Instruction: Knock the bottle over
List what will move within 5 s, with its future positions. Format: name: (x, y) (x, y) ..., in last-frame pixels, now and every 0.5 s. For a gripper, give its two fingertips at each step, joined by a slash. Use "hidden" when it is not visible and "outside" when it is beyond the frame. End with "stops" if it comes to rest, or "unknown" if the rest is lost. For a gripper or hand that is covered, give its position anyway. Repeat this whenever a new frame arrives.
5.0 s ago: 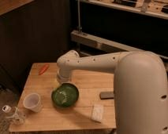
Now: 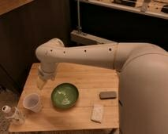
robot's right gripper: (39, 88)/(51, 79) (34, 89)/(42, 82) (27, 91)/(32, 85) (24, 89)/(25, 88) (16, 95)/(17, 93) (18, 95)/(19, 93) (16, 96)/(17, 95) (11, 100)/(12, 99) (14, 99)/(15, 97) (9, 104)/(10, 102) (7, 105)/(8, 103)

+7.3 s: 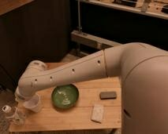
robot's right gripper: (19, 100)/(20, 99) (22, 102)/(23, 101) (22, 102)/(22, 100) (14, 103)/(15, 102) (9, 106)/(11, 103) (18, 100)/(18, 98) (17, 99)/(18, 97) (18, 98)/(19, 96) (20, 96)/(21, 95) (21, 95)/(22, 93) (19, 97)/(20, 96)

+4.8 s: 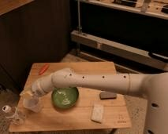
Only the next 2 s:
robot's right gripper: (21, 95)/(22, 93) (18, 100)/(19, 98) (15, 102)/(16, 100) (13, 105)/(14, 103) (12, 107)/(13, 106)

